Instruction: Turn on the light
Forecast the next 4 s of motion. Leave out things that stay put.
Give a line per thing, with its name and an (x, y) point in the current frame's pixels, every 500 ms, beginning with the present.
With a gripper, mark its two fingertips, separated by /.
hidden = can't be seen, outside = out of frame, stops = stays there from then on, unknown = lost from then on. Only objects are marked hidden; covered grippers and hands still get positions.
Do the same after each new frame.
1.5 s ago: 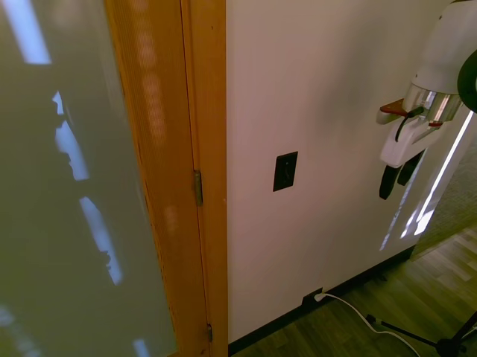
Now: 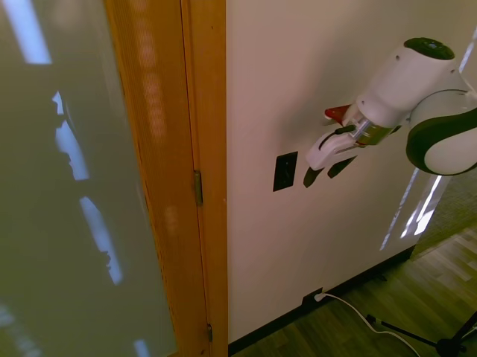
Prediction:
robot gripper: (306, 187)/(330, 177) (296, 187)/(320, 178) (286, 187)/(310, 178) (278, 187)/(301, 180) (280, 190)/(296, 186) (284, 182)/(290, 180) (293, 173)/(295, 172) (311, 162)/(312, 161) (323, 153)/(325, 152)

